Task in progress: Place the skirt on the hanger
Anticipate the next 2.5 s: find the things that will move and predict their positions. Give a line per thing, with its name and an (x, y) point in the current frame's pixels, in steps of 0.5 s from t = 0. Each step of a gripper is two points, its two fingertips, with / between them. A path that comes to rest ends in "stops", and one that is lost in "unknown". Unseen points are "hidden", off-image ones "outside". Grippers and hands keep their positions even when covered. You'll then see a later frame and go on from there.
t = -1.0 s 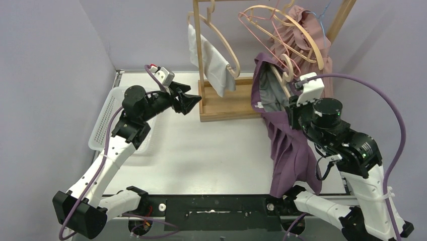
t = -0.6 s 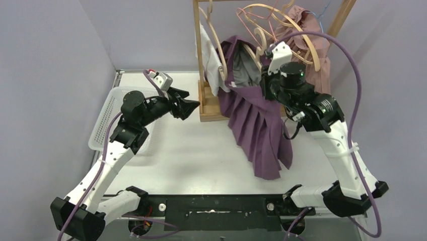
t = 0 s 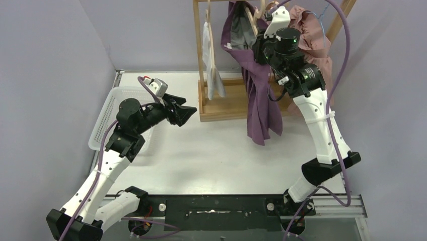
robot's left gripper: (186, 100)/(195, 107) (185, 104)/(194, 110) (177, 110)/(188, 113) (165, 118)/(182, 118) (155, 126)/(172, 125) (126, 120)/(146, 116)
robot's right gripper: (255, 46)/(257, 46) (256, 38)/(258, 38) (255, 32)/(261, 32) (267, 28)/(283, 28) (287, 120)/(307, 125) (314, 136)/(335, 147)

